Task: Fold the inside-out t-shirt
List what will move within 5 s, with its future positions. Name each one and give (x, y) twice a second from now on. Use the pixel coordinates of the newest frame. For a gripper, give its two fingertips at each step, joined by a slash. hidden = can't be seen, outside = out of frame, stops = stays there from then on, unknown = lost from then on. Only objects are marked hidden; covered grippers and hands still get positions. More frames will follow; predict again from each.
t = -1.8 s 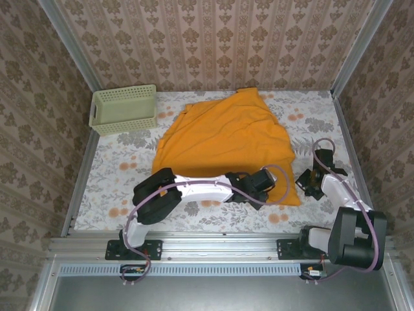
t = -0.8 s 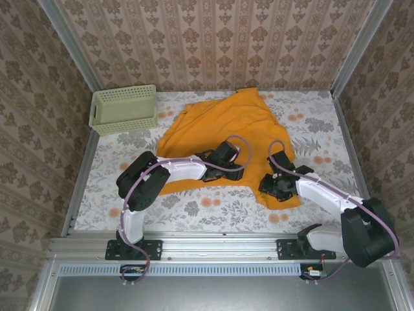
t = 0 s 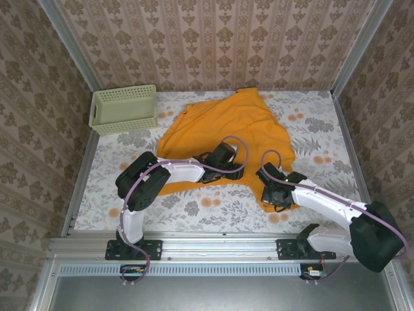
orange t-shirt: (230, 148) (229, 148) (229, 149) (230, 150) (233, 154) (234, 155) (234, 155) (232, 165) (234, 173) (240, 177) (244, 180)
robot's left gripper: (229, 168)/(240, 171) (226, 168)/(237, 171) (216, 163)/(229, 166) (195, 164)/(208, 165) (198, 176)/(213, 179) (171, 128)/(188, 126) (180, 119)/(192, 118) (188, 124)/(188, 124) (199, 132)/(200, 132) (221, 166)/(222, 166) (219, 170)/(220, 170)
robot's right gripper: (273, 198)/(273, 199) (271, 203)/(281, 206) (265, 185)/(274, 188) (273, 200)/(276, 201) (288, 191)/(295, 194) (258, 141)/(273, 145) (257, 141)/(269, 145) (262, 170)/(270, 173) (257, 114)/(269, 118) (245, 107)/(258, 110) (225, 117)/(240, 117)

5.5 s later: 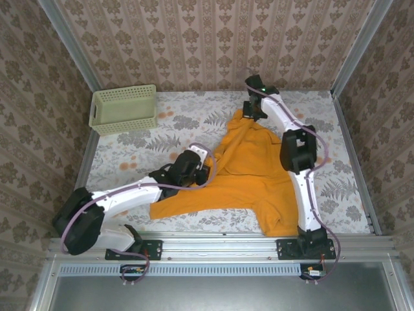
orange t-shirt: (243, 180) (245, 186) (246, 191) (246, 191) (245, 191) (245, 190) (243, 189) (239, 188) stops
robot's left gripper: (207, 168)/(208, 168) (196, 183)/(198, 184) (181, 187)/(193, 191) (213, 178)/(228, 186) (208, 179)/(216, 186) (201, 181)/(202, 181) (180, 168)/(180, 168) (172, 162)/(173, 162) (154, 149)/(154, 149) (159, 168)/(159, 168) (159, 172)/(159, 172)
robot's right gripper: (251, 116)/(252, 116) (285, 157)/(286, 157) (293, 171)/(293, 171) (293, 167)/(294, 168) (294, 169)/(294, 170) (295, 170)/(295, 170) (296, 166)/(297, 166) (296, 172)/(296, 172) (300, 161)/(301, 162) (282, 193)/(290, 200) (271, 172)/(281, 175)

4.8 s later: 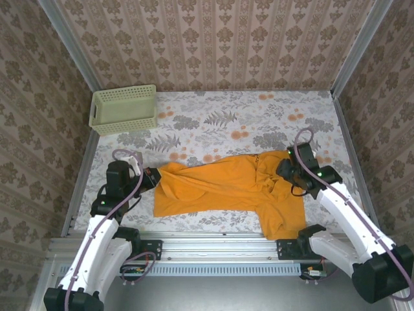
orange t-shirt: (237, 190) (237, 190) (237, 190) (237, 190) (237, 190) (237, 190) (236, 186) (234, 177) (236, 187) stops
robot's left gripper: (159, 172)/(159, 172) (160, 172)/(160, 172) (160, 171)/(160, 171) (160, 171)/(160, 171) (160, 171)/(160, 171) (159, 171)/(160, 171) (156, 159)/(156, 159) (149, 131)/(149, 131) (156, 163)/(157, 163) stops
robot's right gripper: (282, 169)/(293, 174) (262, 173)/(273, 173) (286, 188)/(292, 188) (291, 181)/(296, 183) (289, 190)/(294, 192) (291, 197)/(294, 198) (309, 162)/(309, 163) (304, 125)/(305, 125) (275, 147)/(281, 148) (285, 146)/(293, 148) (281, 154)/(288, 156)

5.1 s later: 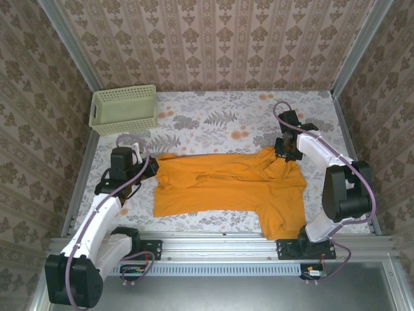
robot's right gripper: (282, 154)/(288, 156) (289, 158)/(292, 158) (282, 157)/(291, 159) (290, 159)/(296, 160) (279, 156)/(289, 158) (274, 160)/(284, 163) (282, 158)/(287, 159) (282, 161)/(288, 163) (286, 157)/(293, 159) stops

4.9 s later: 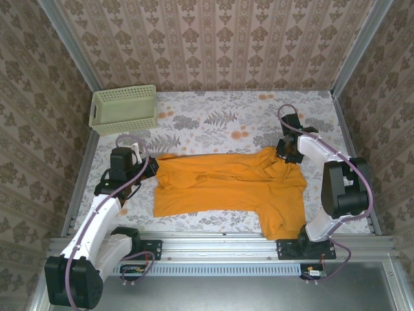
orange t-shirt: (236, 187) (236, 187) (236, 187) (237, 180) (243, 173) (255, 180) (235, 172) (234, 161) (234, 161) (234, 173) (234, 176)
robot's left gripper: (156, 162)/(156, 162) (156, 162)/(156, 162) (156, 163)/(156, 163) (142, 148)/(142, 148) (127, 126)/(127, 126) (110, 126)/(110, 126) (145, 106)/(145, 106) (160, 112)/(161, 112) (158, 111)/(159, 111) (155, 135)/(155, 135) (143, 157)/(151, 151)
robot's right gripper: (283, 156)/(289, 158) (287, 159)/(290, 160) (295, 161)/(295, 161) (334, 130)/(335, 130) (371, 115)/(372, 115) outside (329, 78)/(329, 78) (299, 80)/(299, 80) (294, 92)/(295, 92) (299, 143)/(300, 144) (295, 161)/(305, 167)

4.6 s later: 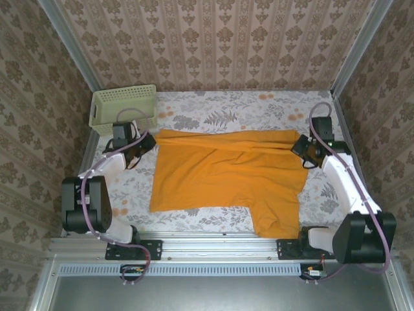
robot's left gripper: (153, 140)/(154, 140) (143, 152)/(152, 147) (184, 154)/(195, 153) (192, 159)/(202, 158) (194, 159)/(204, 158) (193, 157)/(203, 156) (190, 157)/(200, 156) (188, 156)/(198, 155) (187, 156)/(198, 155) (179, 154)/(190, 152) (173, 151)/(184, 148)
robot's right gripper: (300, 149)/(300, 150) (291, 156)/(302, 161) (269, 166)/(280, 168) (281, 153)/(282, 153) (279, 145)/(286, 145) (264, 148)/(272, 148) (268, 157)/(272, 157) (267, 154)/(271, 154) (268, 150)/(271, 151) (268, 156)/(269, 156) (266, 170)/(267, 170)

